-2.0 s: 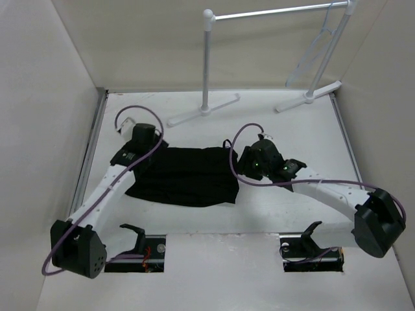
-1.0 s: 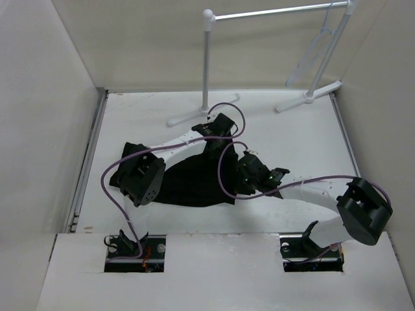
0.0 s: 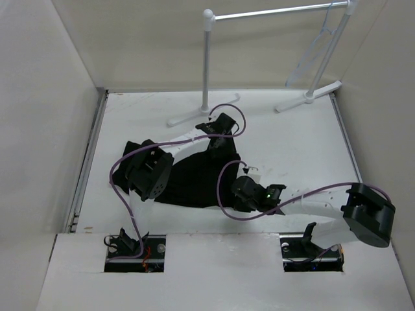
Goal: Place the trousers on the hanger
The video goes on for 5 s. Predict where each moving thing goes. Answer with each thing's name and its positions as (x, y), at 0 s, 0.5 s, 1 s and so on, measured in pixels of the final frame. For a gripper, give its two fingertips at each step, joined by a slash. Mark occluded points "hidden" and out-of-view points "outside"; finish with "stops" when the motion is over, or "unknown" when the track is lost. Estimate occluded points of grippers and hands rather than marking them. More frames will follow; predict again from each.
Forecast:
light blue hanger: (314, 49) (314, 49) (314, 49) (314, 49) (314, 49) (314, 49) (315, 49) (315, 45) (315, 42) (313, 46) (296, 86)
robot's left gripper: (222, 156)/(232, 154) (219, 139)/(232, 135) (202, 168)/(206, 166) (194, 185)/(199, 182) (182, 173)/(188, 168) (158, 189)/(162, 182) (164, 168)/(169, 163) (183, 168)/(186, 166) (182, 168)/(187, 166) (181, 167)/(192, 160) (209, 122)/(221, 117)
robot's right gripper: (234, 207)/(234, 207) (237, 204)/(245, 206) (227, 158)/(227, 158) (234, 158)/(236, 159) (221, 182)/(222, 182) (227, 197)/(232, 200) (258, 136)/(264, 140) (302, 59)/(309, 66) (295, 59)/(296, 60) (297, 49)/(298, 49) (273, 101)/(274, 101)

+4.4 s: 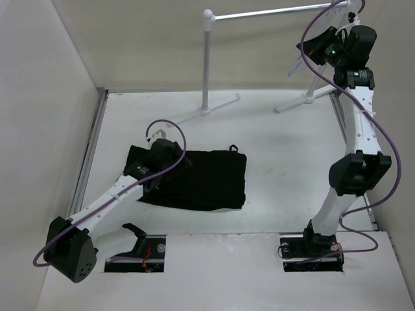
black trousers: (185, 178) (185, 178) (185, 178) (185, 178) (185, 178) (185, 178) (185, 178) (185, 178) (196, 178) (206, 177) (208, 179)
light blue hanger: (316, 40) (298, 80) (281, 120) (266, 155) (265, 161) (263, 174) (252, 182) (248, 181) (227, 181) (205, 180) (202, 182)
robot's left gripper: (180, 169)/(191, 163) (201, 127)/(214, 122) (252, 145)/(265, 144) (257, 152)/(266, 152) (268, 153)/(270, 153) (257, 166)/(258, 166) (243, 178)/(244, 177) (236, 178)/(238, 178) (212, 175)/(213, 175) (191, 176)/(192, 176) (192, 184)/(194, 184)
robot's right gripper: (298, 45)/(298, 46) (278, 93)/(278, 93) (257, 160)/(257, 160) (256, 170)/(257, 170) (257, 174)/(257, 174) (268, 180)/(270, 181) (249, 181)/(256, 185) (235, 182)/(237, 183) (244, 174)/(245, 174) (261, 177)/(261, 178) (262, 182)/(263, 182)

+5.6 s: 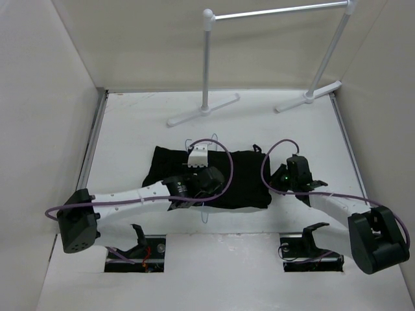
black trousers: (209, 178) (217, 171) (224, 164) (226, 161) (224, 159) (239, 140) (265, 100) (280, 84) (284, 82) (291, 84) (290, 94)
light blue hanger: (204, 176) (211, 161) (218, 145) (223, 138) (225, 136) (241, 114) (275, 69) (293, 50) (299, 49) (307, 53) (303, 61)
robot's left gripper: (198, 171)/(200, 171) (206, 154)/(208, 154) (216, 128)/(218, 128) (224, 124)/(226, 124) (225, 121)/(227, 121) (196, 115)/(210, 112) (178, 144)/(190, 141) (167, 176)/(178, 171) (167, 176)/(178, 170) (161, 177)/(176, 168) (162, 169)/(184, 157)
robot's right gripper: (263, 183)/(263, 184) (262, 173)/(272, 180) (245, 159)/(249, 159) (215, 149)/(220, 147) (209, 153)/(210, 153) (221, 140)/(222, 140) (261, 72)/(261, 73) (275, 55)/(275, 56) (282, 58)/(282, 58) (283, 49)/(293, 61) (310, 75)/(322, 89)

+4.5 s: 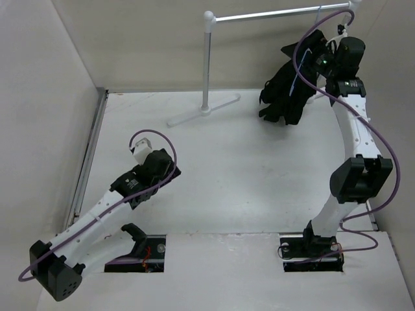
black trousers: (291, 84) (290, 94) (289, 104) (289, 113) (291, 107) (291, 99) (287, 94) (289, 97) (290, 93) (300, 96) (297, 92)
light blue hanger: (307, 53) (302, 61) (297, 68) (293, 74) (295, 67) (296, 59) (293, 57) (292, 56) (295, 54) (303, 53) (300, 50)
white clothes rack: (267, 61) (266, 61) (266, 60) (265, 60) (265, 55) (265, 52) (264, 51) (263, 50) (266, 52) (271, 55) (267, 56)
robot's left gripper: (161, 177)/(176, 168) (163, 169)/(184, 157) (172, 164)/(194, 154) (183, 149)/(204, 139) (182, 138)/(202, 127) (180, 120)/(196, 113) (188, 87)/(208, 86) (187, 72)/(204, 69) (202, 71)/(207, 71) (205, 80)/(211, 80) (204, 83)/(209, 82)
robot's right gripper: (283, 49)/(293, 61) (310, 75)/(322, 89) (306, 67)/(320, 82) (298, 40)/(312, 56) (294, 36)/(307, 52) (292, 36)/(303, 52) (290, 35)/(300, 52) (282, 38)/(293, 55) (280, 39)/(291, 56) (292, 35)/(303, 52) (290, 41)/(302, 57)

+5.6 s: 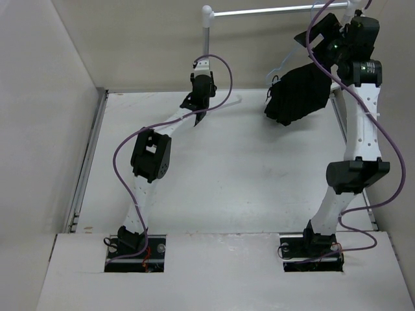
black trousers: (299, 94) (299, 94) (301, 99) (306, 109) (294, 107) (283, 103) (276, 97) (282, 90) (290, 84) stops
light blue hanger: (301, 52) (301, 52) (303, 59) (307, 74) (300, 70) (296, 63) (296, 55) (296, 52) (296, 50) (297, 49) (294, 47)
white clothes rack: (267, 56) (267, 57) (268, 61) (272, 67) (269, 62) (266, 58) (266, 56) (266, 54) stops
robot's left gripper: (202, 83)/(209, 83) (196, 89)/(214, 87) (192, 98)/(212, 97) (189, 93)/(211, 91) (204, 85)/(209, 85) (199, 83)/(202, 83) (200, 80)/(202, 79) (196, 75)/(208, 72) (196, 78)/(209, 75) (195, 75)/(210, 71) (200, 72)/(206, 71)
robot's right gripper: (296, 37)/(310, 54) (303, 50)/(317, 67) (305, 49)/(318, 66) (303, 48)/(316, 65) (304, 49)/(306, 52) (294, 50)/(295, 53) (292, 41)/(293, 44) (294, 37)/(296, 39) (287, 35)/(297, 47) (287, 37)/(298, 50) (284, 39)/(295, 52)

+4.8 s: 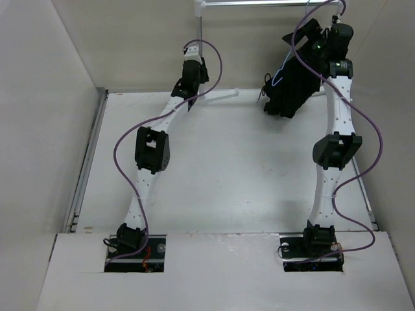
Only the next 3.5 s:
robot's left gripper: (200, 71)/(205, 70) (199, 76)/(207, 74) (198, 80)/(208, 77) (195, 91)/(213, 83) (191, 94)/(210, 86) (183, 98)/(203, 91) (169, 109)/(190, 100) (173, 140)/(196, 133)
robot's right gripper: (284, 38)/(295, 51) (289, 34)/(301, 48) (291, 38)/(304, 53) (295, 39)/(309, 54) (294, 46)/(307, 61) (294, 51)/(308, 66) (297, 71)/(311, 86) (295, 138)/(297, 140)

